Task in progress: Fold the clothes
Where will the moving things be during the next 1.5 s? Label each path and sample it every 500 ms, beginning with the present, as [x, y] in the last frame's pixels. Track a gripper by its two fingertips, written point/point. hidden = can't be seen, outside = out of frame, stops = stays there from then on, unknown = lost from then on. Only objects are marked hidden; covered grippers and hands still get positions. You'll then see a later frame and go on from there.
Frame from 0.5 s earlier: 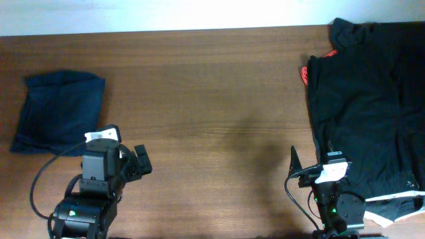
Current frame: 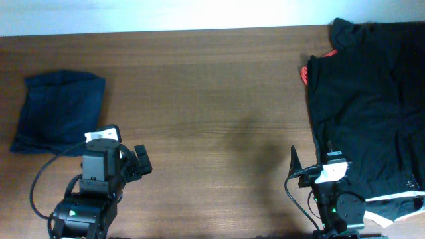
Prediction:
robot's left gripper: [107, 158]/[143, 149] [98, 150]/[134, 144] [110, 153]/[146, 151] [110, 153]/[146, 151]

